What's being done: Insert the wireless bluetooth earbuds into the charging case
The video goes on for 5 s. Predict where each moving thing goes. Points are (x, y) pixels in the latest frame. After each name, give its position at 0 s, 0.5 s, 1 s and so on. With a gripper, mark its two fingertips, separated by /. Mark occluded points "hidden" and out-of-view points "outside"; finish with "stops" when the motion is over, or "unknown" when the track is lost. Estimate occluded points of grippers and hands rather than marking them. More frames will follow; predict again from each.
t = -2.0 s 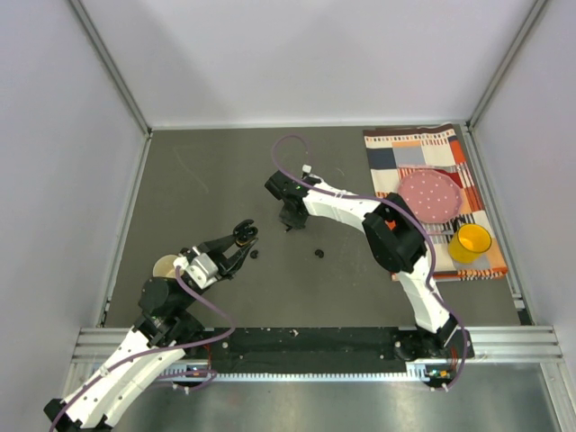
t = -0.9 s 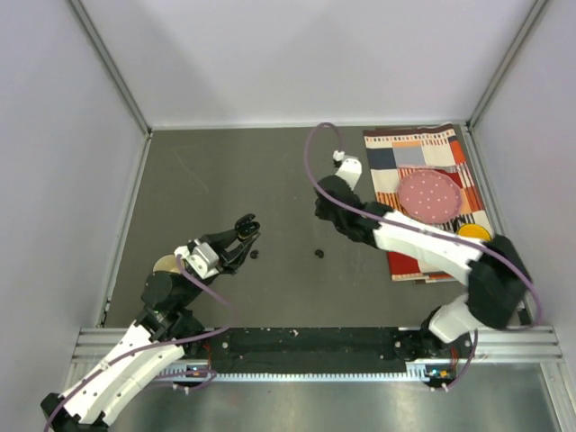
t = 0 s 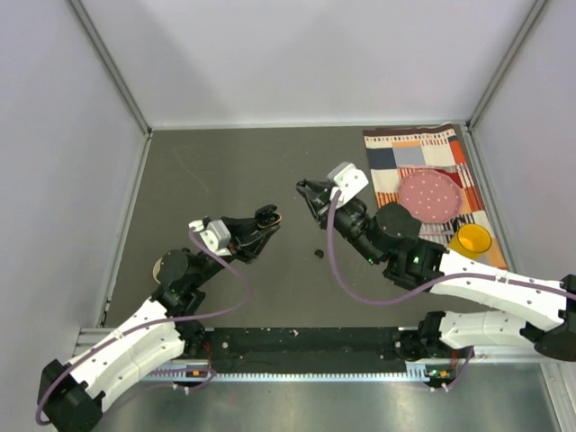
black charging case with gold trim: (267, 216) (266, 216) (265, 216) (265, 216) (264, 216) (263, 216) (264, 217) (261, 216) (257, 216) (249, 217) (239, 217)
black stem earbud: (298, 186) (278, 205) (271, 211) (269, 214) (268, 216) (267, 218) hidden hidden hidden hidden hidden
robot's left gripper: (273, 217)/(278, 224) (273, 216)/(278, 224) (271, 216)/(276, 224) (271, 217)/(276, 225) (271, 217)/(276, 225) (270, 217)/(275, 225) (270, 217)/(275, 225) (269, 216)/(274, 224) (265, 215)/(271, 223) (257, 216)/(263, 223) (244, 215)/(251, 222)
robot's right gripper: (300, 183)/(303, 180) (279, 204)/(282, 200) (268, 215)/(271, 211) (268, 214)/(271, 210) (270, 212)/(273, 208) (269, 217)/(272, 213) (265, 222)/(272, 211) (262, 232)/(283, 201) (294, 189)/(329, 168) (323, 169)/(349, 175) (283, 202)/(305, 207)

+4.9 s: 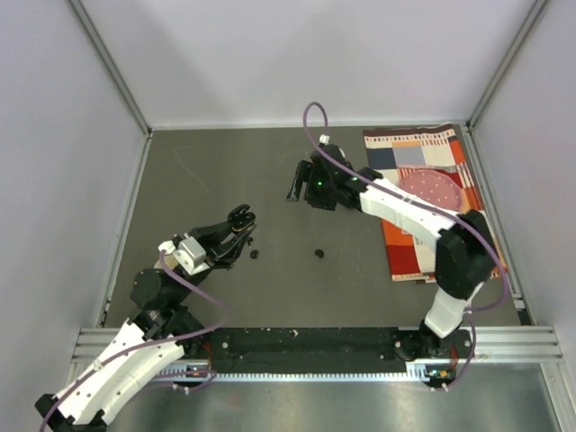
black charging case with gold trim: (241, 218) (227, 212) (204, 195) (193, 193) stops
black stem earbud: (249, 240) (249, 240) (249, 240) (249, 240) (249, 240) (249, 241) (249, 241) (250, 241) (261, 240) (288, 247) (297, 249)
robot's left gripper: (247, 215)/(254, 223) (231, 210)/(239, 216) (207, 193)/(215, 196) (198, 193)/(205, 195) (196, 196)/(204, 198) stops
robot's right gripper: (289, 199)/(311, 204) (248, 221)/(270, 223) (248, 228)/(268, 231) (240, 234)/(255, 235) (243, 237)/(254, 238) (245, 238)/(254, 238) (246, 238)/(252, 238) (248, 237)/(251, 237) (260, 234)/(263, 234) (288, 240)/(291, 240) (294, 243)/(300, 243)

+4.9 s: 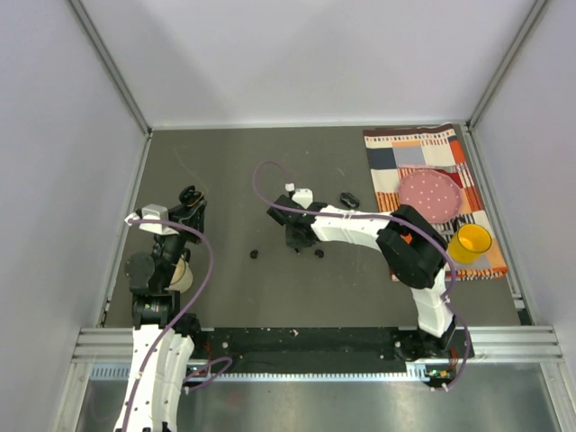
black charging case with gold trim: (191, 196) (191, 196) (191, 196) (192, 197) (192, 197) (201, 196) (210, 194) (224, 195) (247, 202) (254, 204) (253, 202)
black stem earbud: (297, 249) (297, 249) (297, 249) (297, 249) (298, 250) (299, 229) (301, 207) (301, 186) (289, 183) (275, 187) (260, 194)
robot's left gripper: (196, 198)/(203, 199) (196, 198)/(203, 199) (196, 198)/(204, 200) (196, 198)/(204, 200) (197, 199)/(205, 200) (198, 199)/(206, 201) (208, 196)/(215, 198) (232, 196)/(237, 201) (260, 205)/(263, 213) (261, 201)/(266, 209) (262, 199)/(267, 208)
robot's right gripper: (294, 243)/(300, 242) (293, 243)/(301, 243) (295, 243)/(300, 243) (295, 243)/(301, 243) (296, 244)/(301, 243) (299, 245)/(302, 244) (297, 211)/(301, 211) (306, 173)/(309, 173) (297, 168)/(299, 166) (271, 185)/(273, 183) (258, 191)/(260, 189)

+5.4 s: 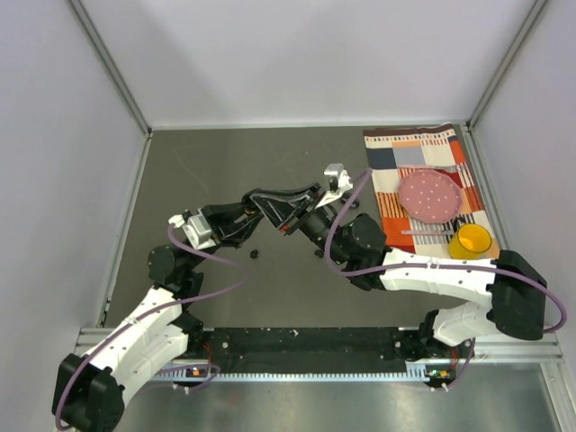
robot's right gripper: (254, 193)/(256, 191) (251, 195)/(254, 192) (250, 196)/(252, 194) (251, 194)/(253, 192) (248, 196)/(251, 194) (249, 196)/(252, 193) (243, 202)/(255, 192) (260, 186)/(277, 172) (257, 195)/(270, 184) (246, 205)/(261, 192) (265, 193)/(287, 180)

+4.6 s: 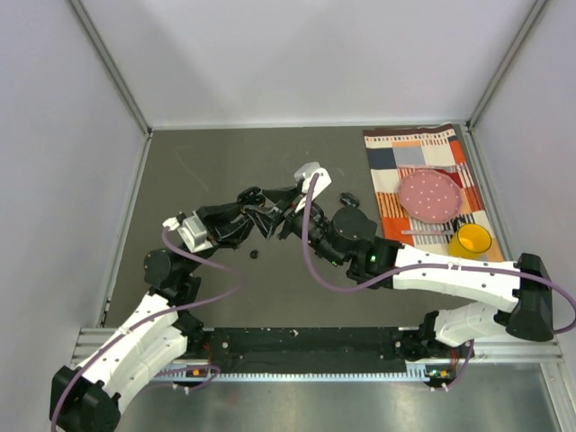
black charging case with gold trim: (251, 199) (250, 202) (256, 206) (272, 212) (285, 220) (292, 218) (297, 207) (298, 199) (289, 194) (284, 198) (282, 202)
robot's left gripper: (258, 198)/(264, 206) (257, 199)/(263, 207) (263, 205)/(268, 213) (279, 212)/(282, 221) (293, 222)/(294, 230) (296, 223)/(297, 231) (301, 208)/(304, 213) (299, 209)/(302, 209) (292, 199)/(295, 196) (289, 202)/(292, 199) (285, 206)/(289, 203)
robot's right gripper: (246, 204)/(262, 191) (279, 181)/(304, 171) (318, 171)/(345, 175) (296, 189)/(323, 184) (285, 198)/(310, 194) (280, 202)/(304, 198) (305, 191)/(333, 194) (337, 189)/(366, 199) (338, 191)/(367, 201) (340, 194)/(368, 204) (341, 195)/(369, 206)

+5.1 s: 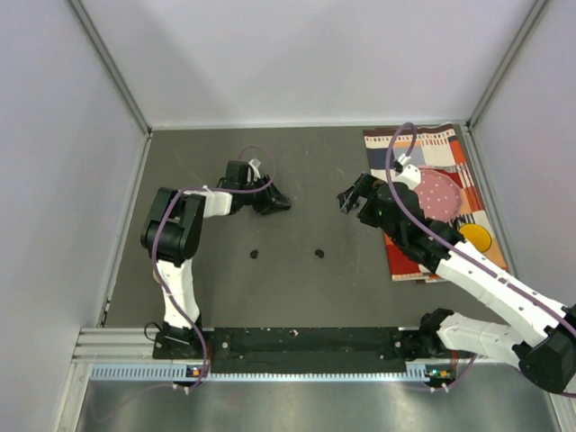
robot's left gripper: (283, 207)/(289, 203) (276, 210)/(287, 203) (259, 213)/(273, 207) (253, 176)/(265, 176) (250, 188)/(268, 199) (234, 193)/(256, 198) (231, 193)/(254, 198) (232, 195)/(254, 199) (234, 196)/(256, 201) (242, 197)/(262, 201) (252, 195)/(269, 202)
robot's right gripper: (341, 195)/(369, 206) (341, 195)/(368, 207) (342, 196)/(370, 207) (346, 211)/(376, 212) (341, 202)/(365, 194) (345, 204)/(360, 197) (344, 204)/(355, 198) (345, 206)/(357, 199) (347, 205)/(355, 200) (346, 188)/(356, 183) (343, 198)/(351, 187)

